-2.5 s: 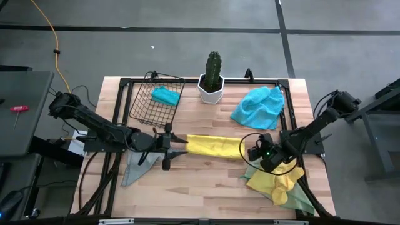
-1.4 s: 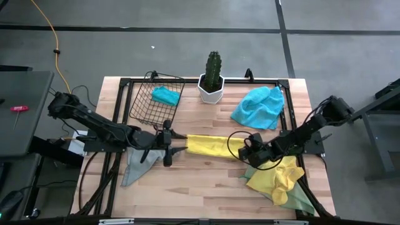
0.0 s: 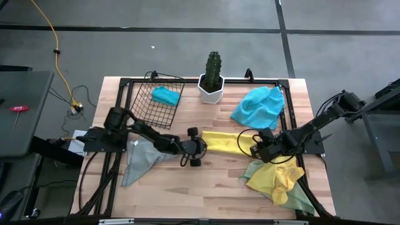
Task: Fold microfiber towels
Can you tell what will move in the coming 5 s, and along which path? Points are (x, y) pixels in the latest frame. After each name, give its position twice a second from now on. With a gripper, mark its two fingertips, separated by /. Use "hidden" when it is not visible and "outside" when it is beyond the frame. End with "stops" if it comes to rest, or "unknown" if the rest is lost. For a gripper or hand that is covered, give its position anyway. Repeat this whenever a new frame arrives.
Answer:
folded yellow towel: (227, 142) (227, 142) (223, 142) (217, 141) (214, 140) stops
robot's left gripper: (207, 146)/(207, 146) (207, 147)/(207, 147) (206, 147)/(206, 147) (206, 147)/(206, 147) (207, 147)/(207, 147) (207, 147)/(207, 147) (207, 145)/(207, 146) (204, 145)/(204, 145) (203, 144)/(203, 146) (206, 144)/(206, 154) (205, 137)/(205, 142)
robot's right gripper: (255, 146)/(255, 146) (251, 144)/(251, 144) (237, 143)/(237, 143) (222, 138)/(222, 138) (212, 140)/(212, 140) (210, 138)/(210, 138) (204, 137)/(208, 133) (216, 134)/(220, 127) (218, 134)/(223, 127) stops

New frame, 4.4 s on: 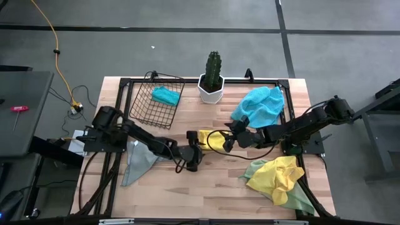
folded yellow towel: (213, 141) (212, 140) (210, 135) (210, 135) (211, 135) (212, 136) (212, 136) (210, 134) (199, 134) (175, 97) (165, 97)
robot's left gripper: (206, 145)/(206, 154) (205, 138)/(206, 146) (202, 132)/(202, 132) (200, 133)/(200, 136) (194, 131)/(196, 141) (208, 137)/(206, 147) (205, 136)/(203, 146) (202, 136)/(202, 136) (192, 133)/(192, 133) (166, 90)/(166, 90) (163, 93)/(163, 93)

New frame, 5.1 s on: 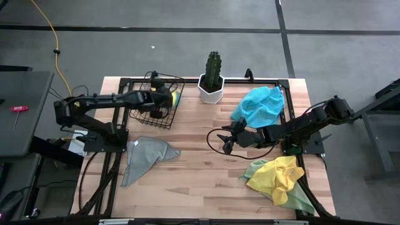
folded yellow towel: (164, 99) (162, 111) (159, 117) (160, 119) (160, 119) (160, 121) (160, 121) (159, 122) (160, 120) (162, 117) (163, 115)
black wire basket: (157, 101) (156, 109) (155, 111) (156, 111) (156, 110) (156, 110) (157, 110) (157, 110) (158, 109) (160, 107) (162, 105)
folded teal towel: (166, 96) (166, 103) (166, 105) (166, 105) (166, 104) (167, 105) (167, 105) (167, 105) (168, 103) (169, 101) (170, 98)
robot's left gripper: (162, 97)/(162, 97) (161, 111)/(161, 111) (155, 117)/(155, 117) (157, 121)/(157, 121) (160, 114)/(158, 121) (164, 118)/(163, 123) (165, 125)/(165, 125) (166, 112)/(166, 112) (176, 98)/(176, 98) (173, 77)/(173, 77) (175, 82)/(175, 82)

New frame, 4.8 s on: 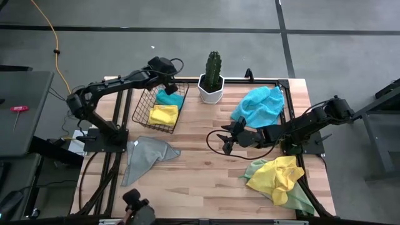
black wire basket: (161, 106) (162, 103) (162, 100) stops
folded teal towel: (169, 99) (170, 97) (170, 93) stops
robot's left gripper: (170, 74)/(170, 74) (173, 87)/(173, 87) (172, 76)/(172, 76) (173, 72)/(173, 72) (184, 100)/(184, 100) (179, 137)/(179, 137) (176, 133)/(176, 135) stops
robot's right gripper: (217, 134)/(221, 128) (216, 135)/(221, 128) (216, 135)/(221, 128) (216, 135)/(221, 128) (216, 135)/(221, 128) (213, 138)/(216, 131) (188, 160)/(188, 151) (181, 159)/(180, 151) (179, 157)/(179, 149) (178, 159)/(178, 151) (182, 153)/(182, 153)

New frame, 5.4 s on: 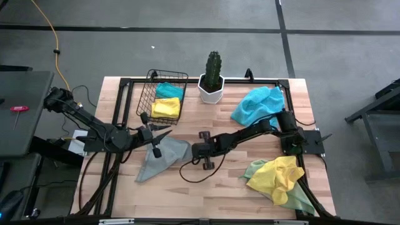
gray towel: (162, 156) (180, 154) (190, 158) (192, 158) (193, 158) (193, 158) (193, 158) (192, 156) stops
robot's left gripper: (171, 126)/(172, 130) (176, 132)/(177, 135) (190, 140)/(192, 146) (202, 133)/(204, 141) (197, 133)/(200, 140) (198, 133)/(199, 139) (197, 135)/(199, 141) (199, 133)/(200, 137) (198, 134)/(198, 134) (198, 134)/(198, 140) (197, 131)/(198, 135)
robot's right gripper: (201, 152)/(201, 152) (216, 155)/(216, 155) (226, 165)/(226, 165) (227, 171)/(227, 171) stops

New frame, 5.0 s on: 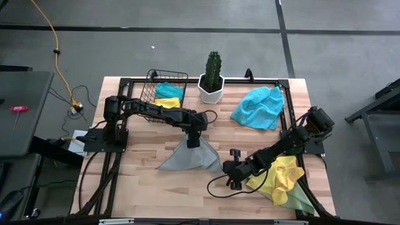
gray towel: (192, 154) (193, 151) (195, 148) (200, 139) (214, 127) (221, 125) (222, 119) (217, 133) (212, 148) stops
robot's left gripper: (197, 131)/(198, 135) (198, 134)/(198, 135) (198, 133)/(198, 134) (196, 116)/(196, 116) (205, 120)/(205, 120) (202, 102)/(202, 102) (199, 103)/(199, 103) (188, 134)/(188, 134) (182, 169)/(182, 169) (180, 174)/(180, 174) (186, 149)/(186, 149)
robot's right gripper: (224, 171)/(224, 171) (224, 171)/(224, 171) (226, 169)/(226, 169) (233, 143)/(233, 143) (240, 125)/(240, 125) (250, 114)/(250, 114) (249, 118)/(249, 118) (248, 148)/(248, 148) (241, 178)/(241, 178) (239, 181)/(239, 181) (238, 155)/(238, 155)

